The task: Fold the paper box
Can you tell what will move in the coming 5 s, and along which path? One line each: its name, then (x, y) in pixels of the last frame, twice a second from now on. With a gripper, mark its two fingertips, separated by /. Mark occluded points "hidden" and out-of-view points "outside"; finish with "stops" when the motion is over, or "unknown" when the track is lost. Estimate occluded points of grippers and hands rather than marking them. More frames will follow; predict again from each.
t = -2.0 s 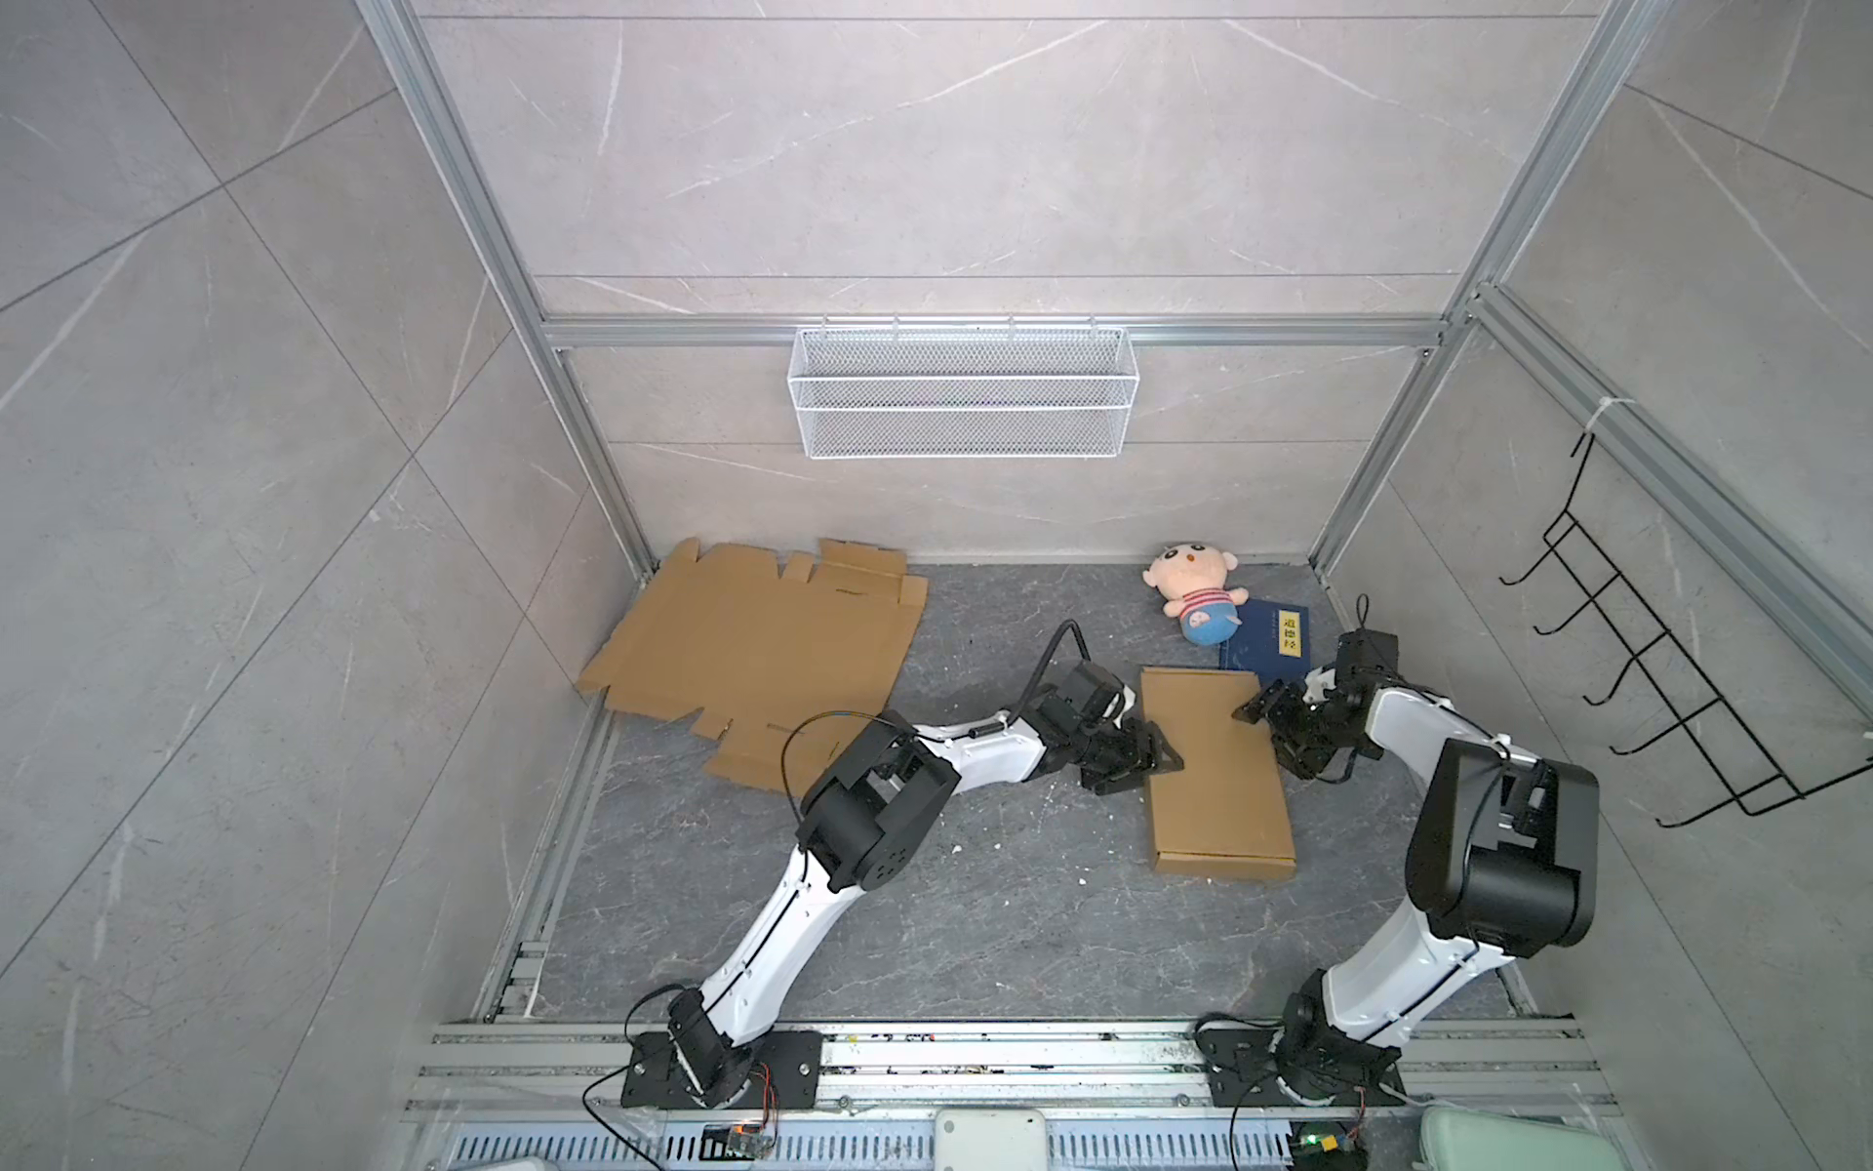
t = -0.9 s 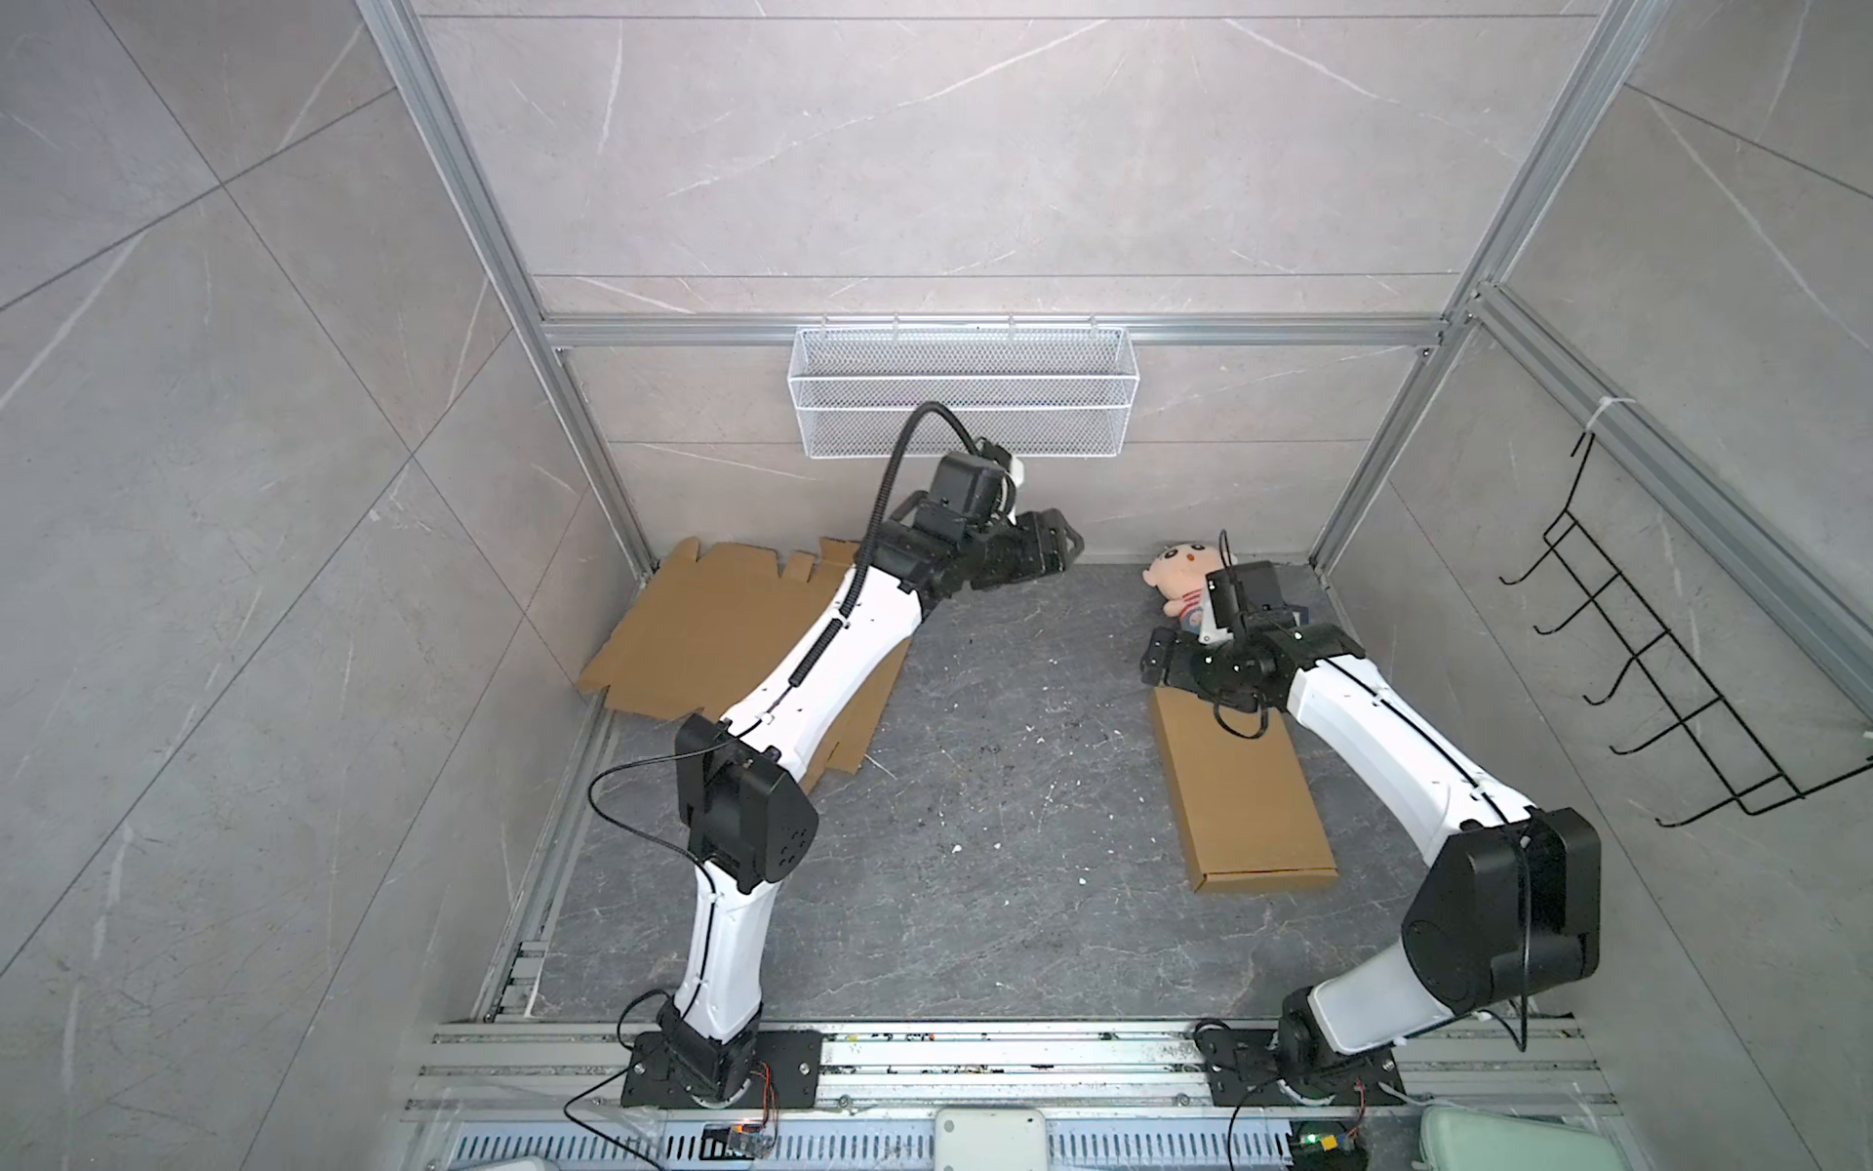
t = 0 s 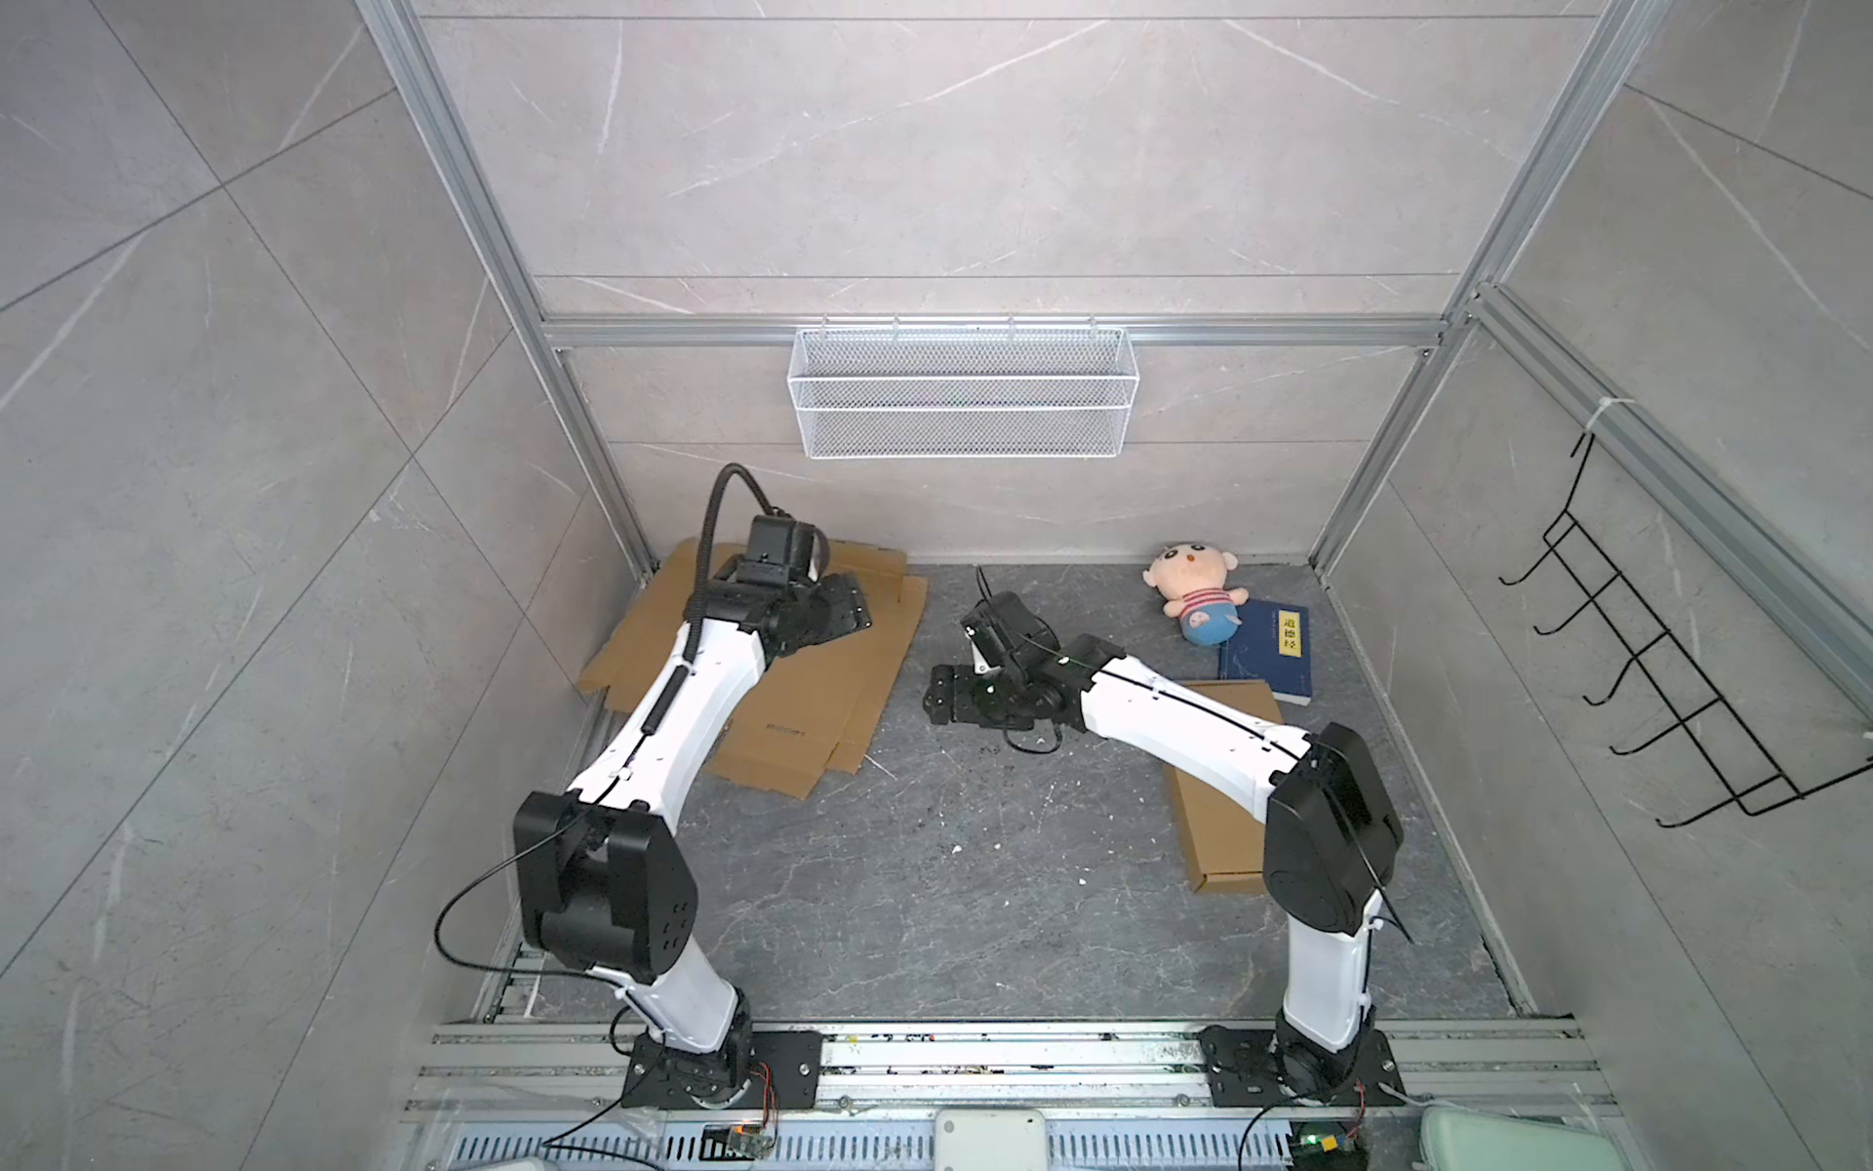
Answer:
foldable brown cardboard box blank: (764, 653) (764, 653) (765, 657) (795, 690) (910, 769) (954, 787) (963, 771) (962, 773) (961, 776) stops
robot's left gripper: (815, 626)/(865, 606) (776, 677)/(832, 655) (747, 669)/(808, 641) (732, 636)/(779, 603) (776, 680)/(840, 658) (877, 765)/(917, 752) (908, 814)/(934, 806) (931, 783)/(955, 776) (805, 725)/(828, 709) (795, 680)/(825, 658) (860, 631)/(899, 618)
robot's right gripper: (926, 704)/(983, 708) (873, 712)/(913, 731) (859, 699)/(868, 706) (897, 716)/(899, 717) (1059, 760)/(1062, 759) (1098, 769)/(1101, 769) (1108, 745)/(1111, 745) (1102, 700)/(1105, 698) (1060, 687)/(1062, 684) (1049, 710)/(1050, 707) (1041, 711)/(1042, 708)

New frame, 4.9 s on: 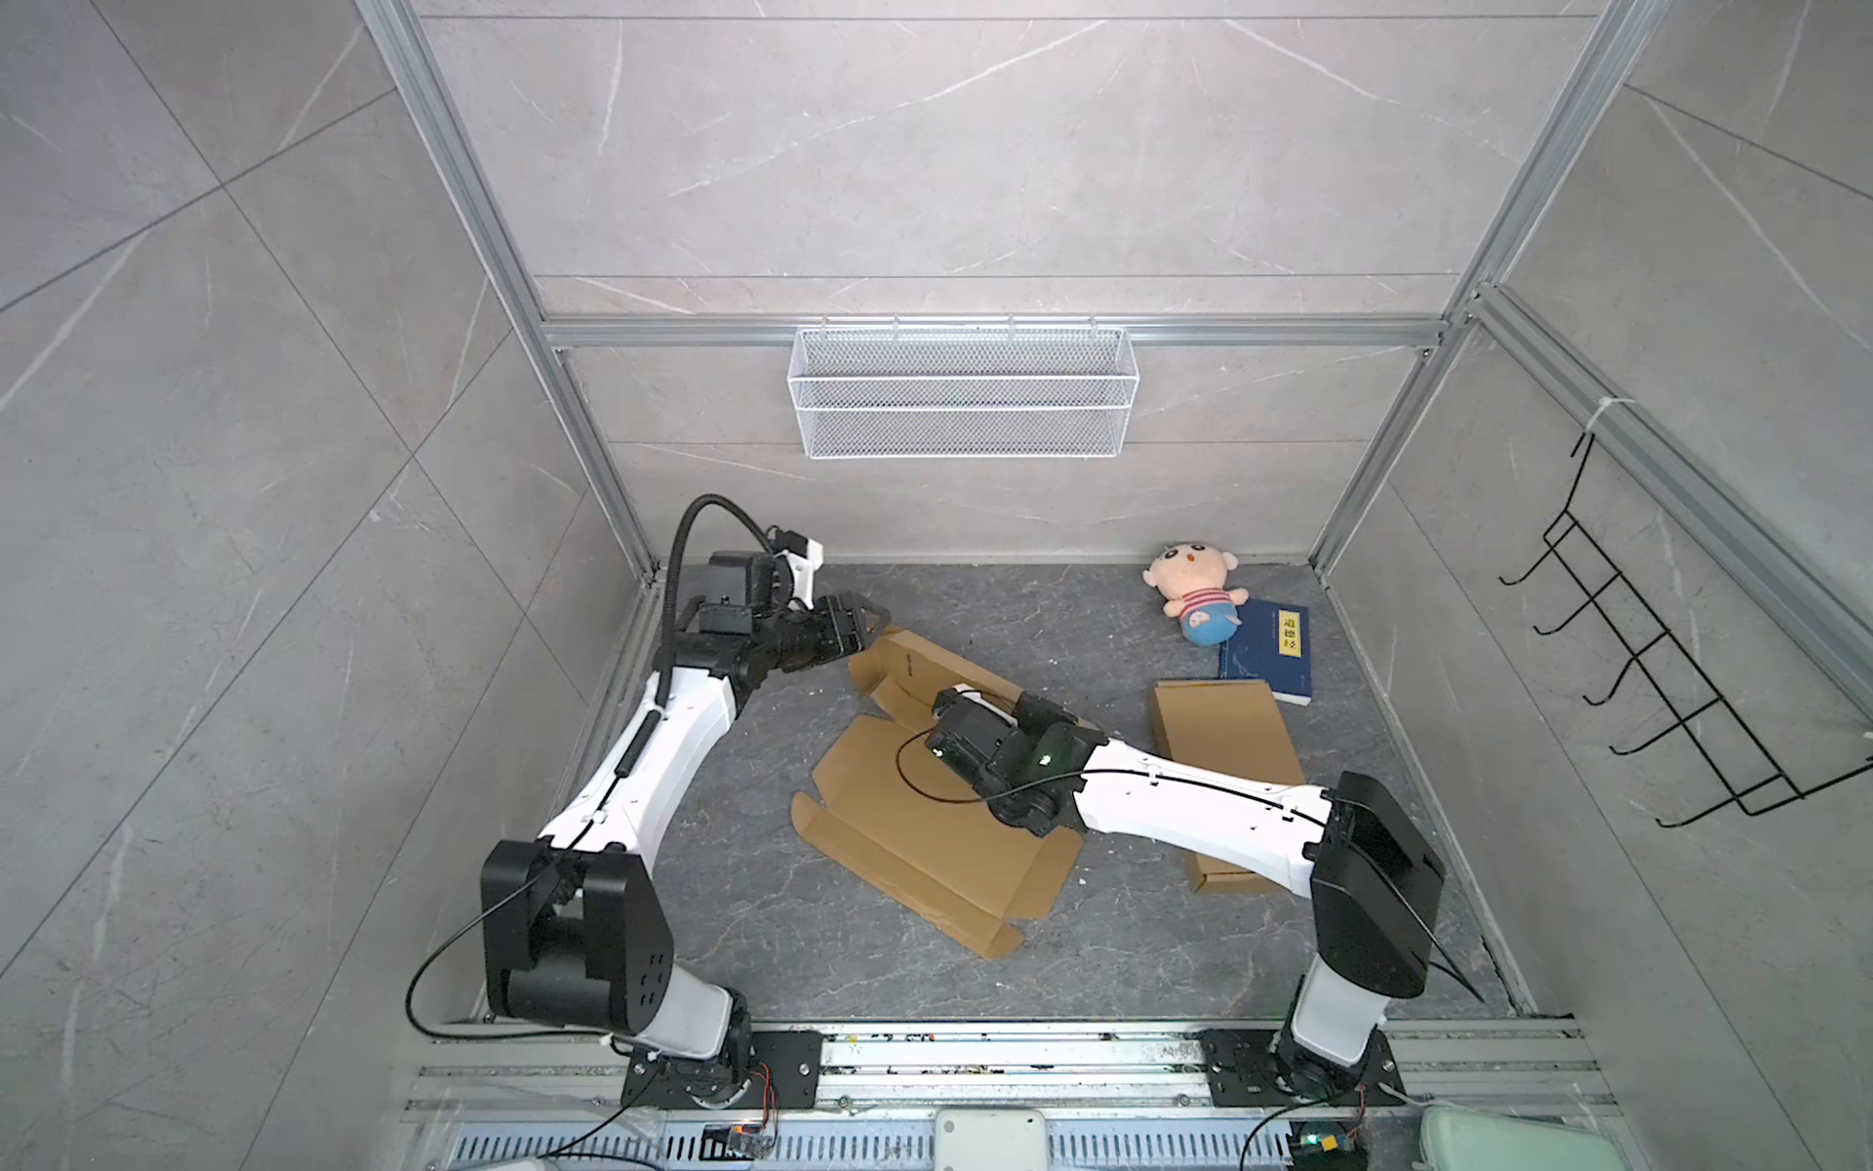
foldable brown cardboard box blank: (960, 790) (958, 794) (957, 796) (957, 789) (941, 825) (933, 838) (945, 801) (956, 772) (965, 774) (963, 791) (963, 794)
robot's left gripper: (848, 633)/(886, 617) (871, 637)/(910, 626) (903, 657)/(937, 649) (786, 633)/(823, 620) (803, 683)/(840, 681) (809, 681)/(836, 684) (812, 677)/(827, 679) (830, 664)/(830, 664) (871, 699)/(871, 699) (864, 708)/(870, 709) (845, 690)/(870, 694)
robot's right gripper: (1042, 711)/(1043, 708) (1040, 712)/(1042, 709) (1038, 709)/(1039, 706) (1043, 695)/(1044, 692) (1032, 694)/(1032, 691) (1023, 705)/(1024, 702) (1023, 680)/(1024, 677) (1030, 655)/(1030, 652) (1037, 676)/(1038, 673) (1037, 703)/(1037, 700) (1035, 706)/(1036, 703)

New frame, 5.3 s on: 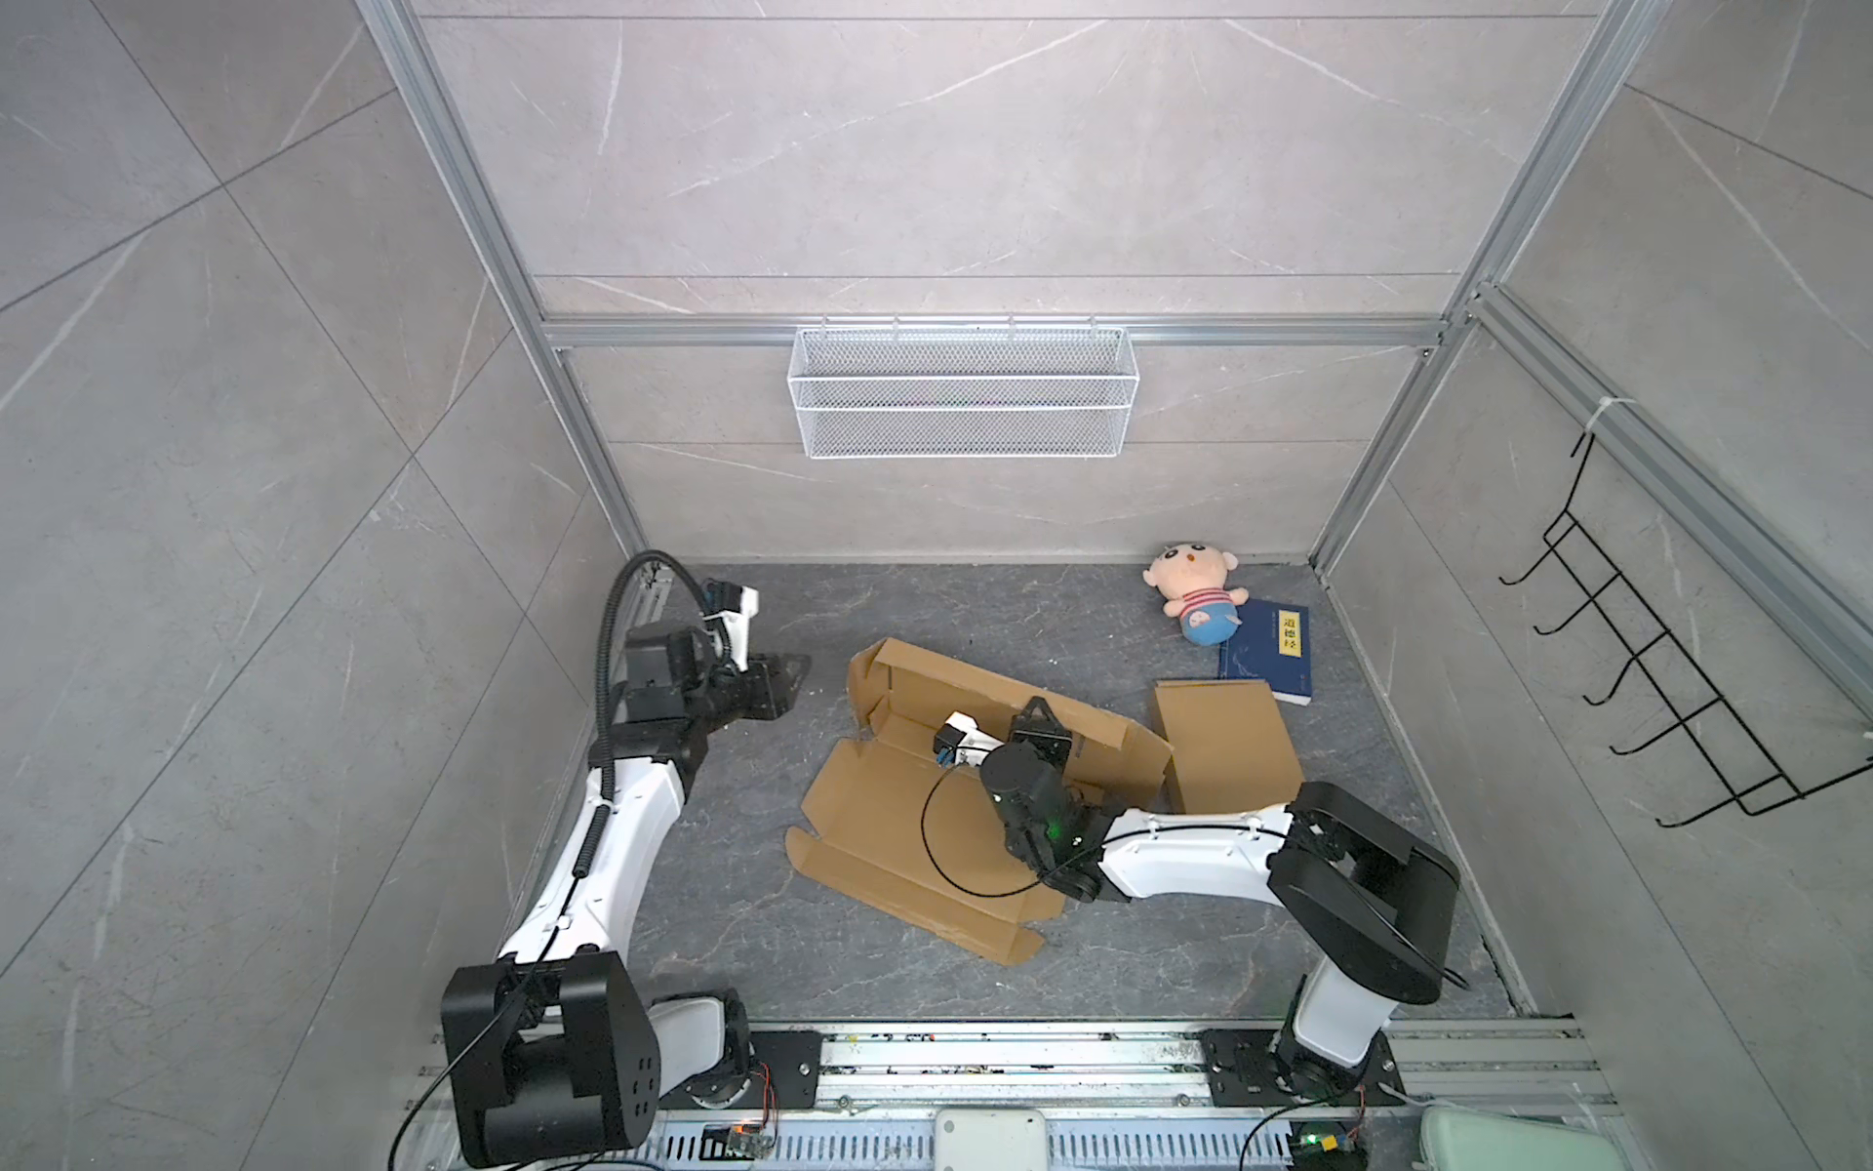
robot's left gripper: (780, 662)/(809, 662) (797, 691)/(834, 687) (847, 699)/(880, 706) (861, 687)/(889, 694) (867, 695)/(881, 697) (874, 692)/(877, 692) (855, 698)/(857, 698) (849, 713)/(852, 713) stops
robot's right gripper: (1037, 702)/(1037, 700) (1037, 703)/(1037, 701) (1036, 703)/(1037, 700) (1036, 703)/(1037, 701) (1036, 703)/(1037, 701) (1032, 701)/(1032, 698) (1020, 710)/(1034, 674) (1038, 609)/(1076, 605) (1014, 669)/(1043, 673) (1037, 652)/(1081, 659) (1047, 658)/(1096, 663)

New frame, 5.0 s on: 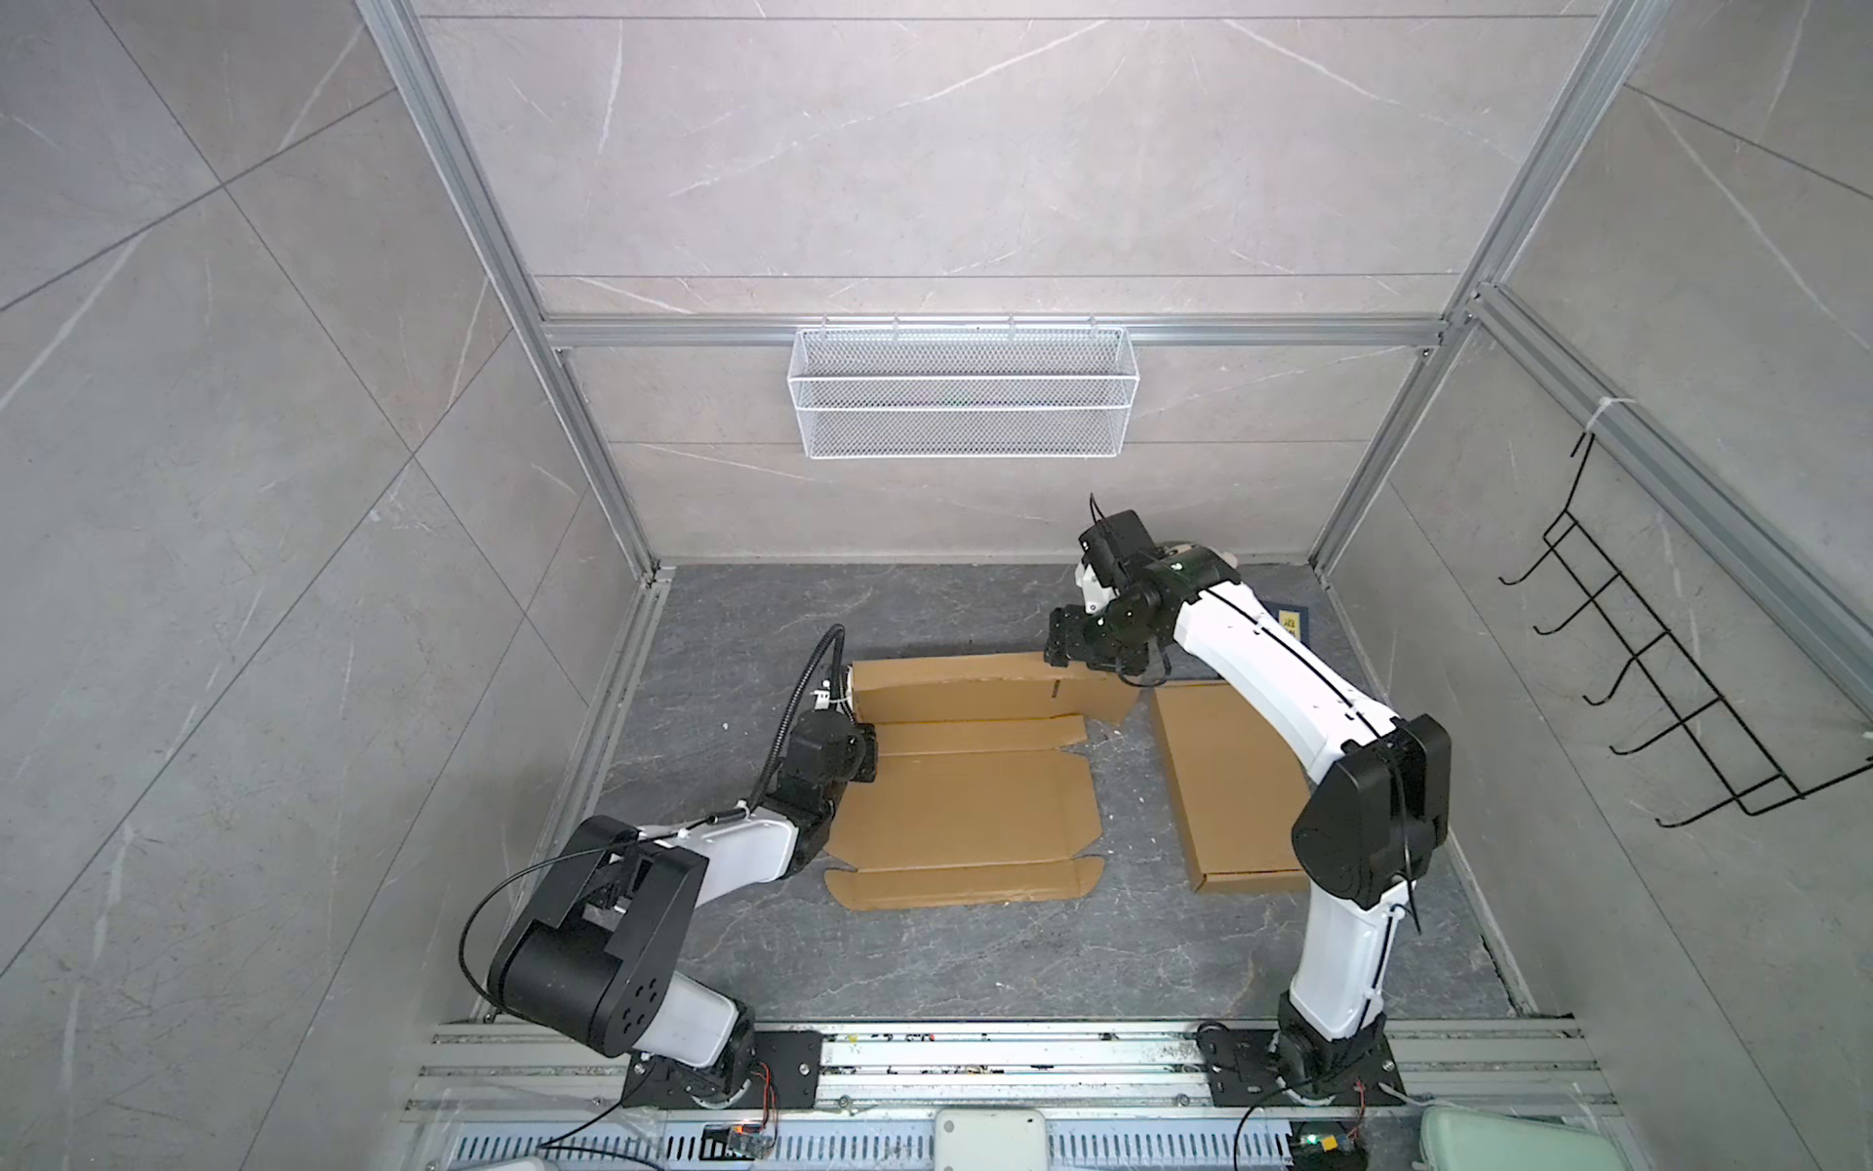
robot's right gripper: (1047, 658)/(1096, 663) (1035, 660)/(1060, 666) (1043, 658)/(1078, 669) (1101, 727)/(1123, 737) (1085, 721)/(1104, 732) (1074, 726)/(1091, 736) (1054, 712)/(1071, 720) (1045, 714)/(1067, 722) (1131, 643)/(1170, 645) (1115, 652)/(1151, 633) (1109, 662)/(1125, 651)

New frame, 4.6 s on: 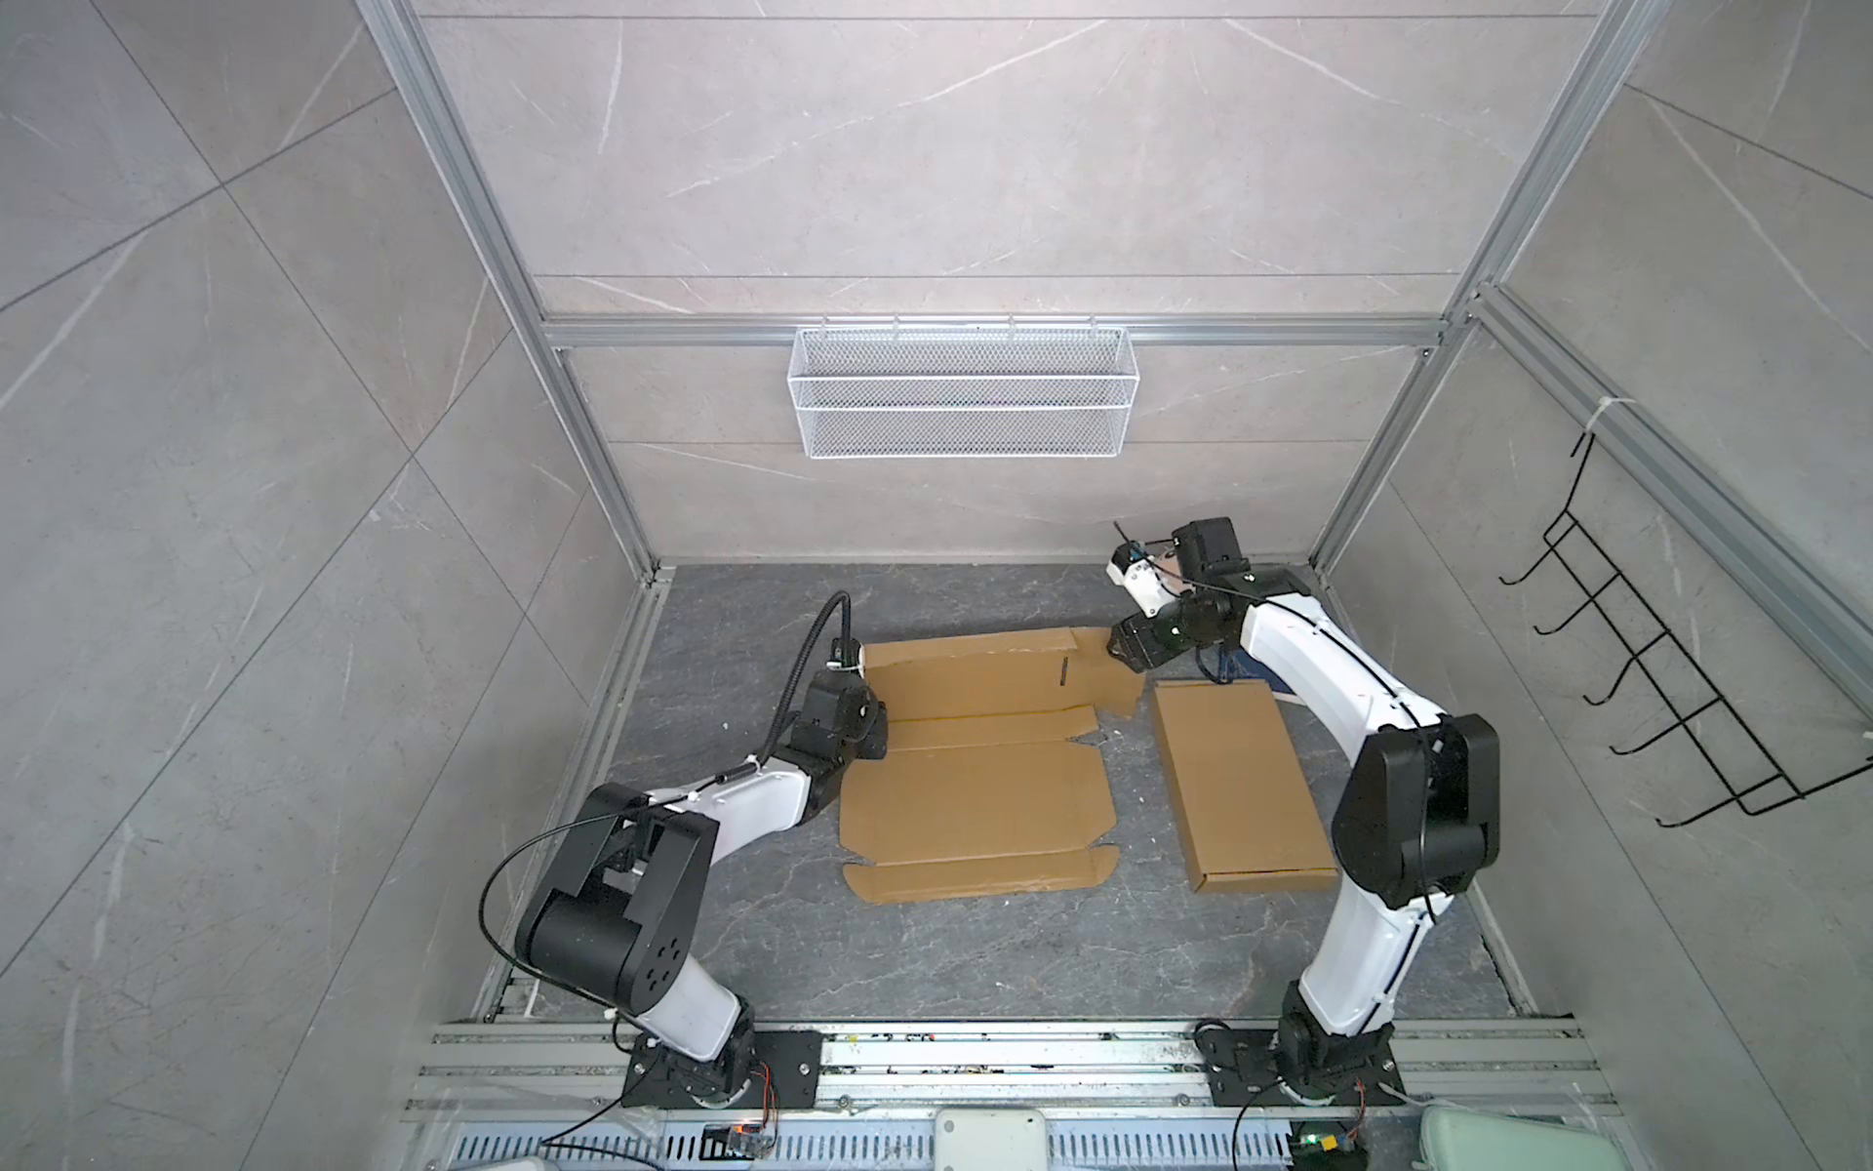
robot's right gripper: (1111, 652)/(1145, 633) (1112, 661)/(1121, 655) (1102, 677)/(1105, 675) (1084, 684)/(1087, 683) (1069, 690)/(1077, 688) (1070, 653)/(1096, 653) (1115, 624)/(1143, 627) (1068, 698)/(1096, 686) (1038, 699)/(1068, 682) (1044, 667)/(1069, 659) (1061, 662)/(1066, 661)

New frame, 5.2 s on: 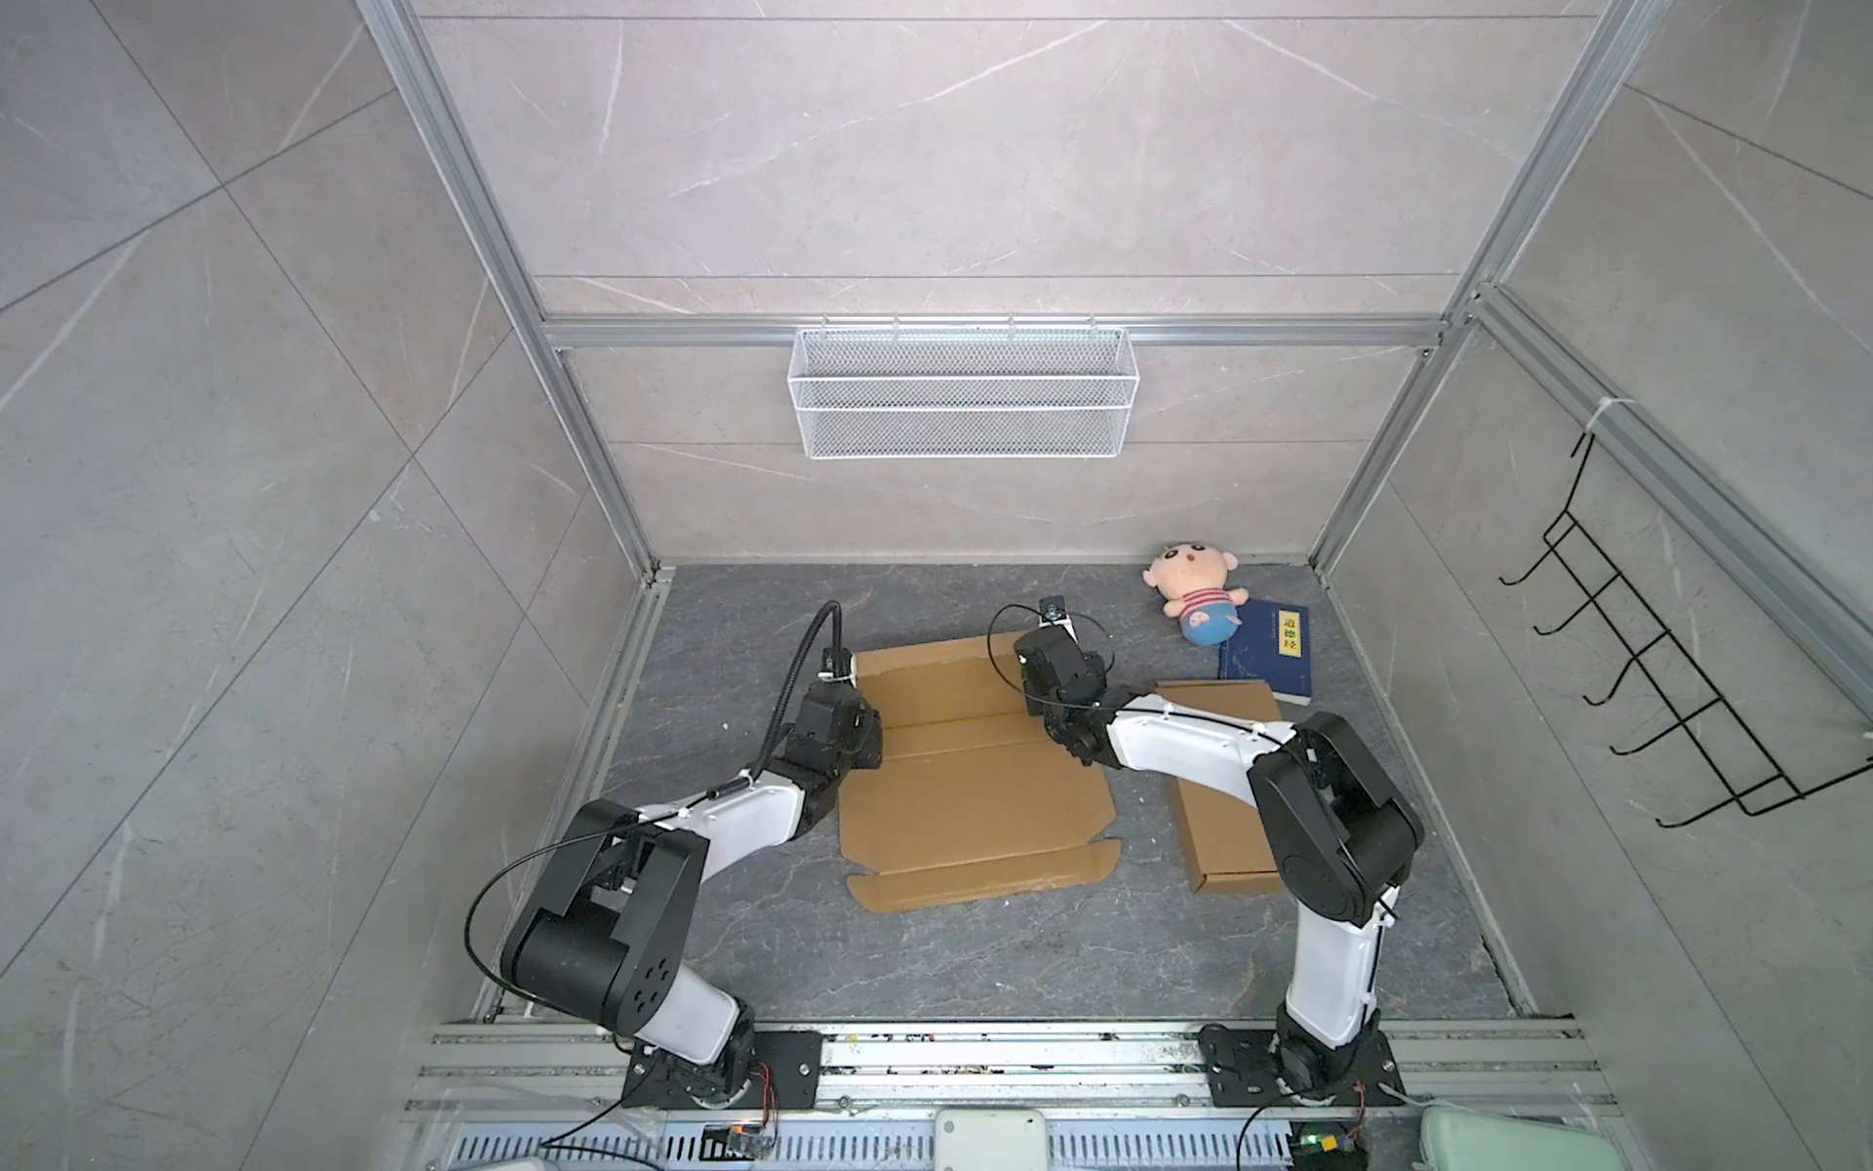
foldable brown cardboard box blank: (972, 770) (972, 770) (971, 772) (962, 785) (943, 817) (930, 837) (941, 808) (945, 793) stops
robot's left gripper: (855, 719)/(857, 719) (854, 720)/(856, 720) (855, 714)/(858, 714) (858, 713)/(860, 713) (836, 763)/(838, 763) (843, 774)/(845, 774) (842, 758)/(860, 761) (838, 749)/(870, 754) (842, 695)/(882, 700) (752, 669)/(829, 681) (736, 690)/(802, 691)
robot's right gripper: (1061, 662)/(1066, 661) (1053, 678)/(1090, 672) (1052, 662)/(1098, 656) (1102, 636)/(1150, 634) (1098, 654)/(1144, 652) (1080, 671)/(1122, 669) (1047, 676)/(1086, 672) (1016, 688)/(1053, 680) (1007, 716)/(1041, 700) (982, 765)/(1014, 737) (973, 759)/(1000, 730)

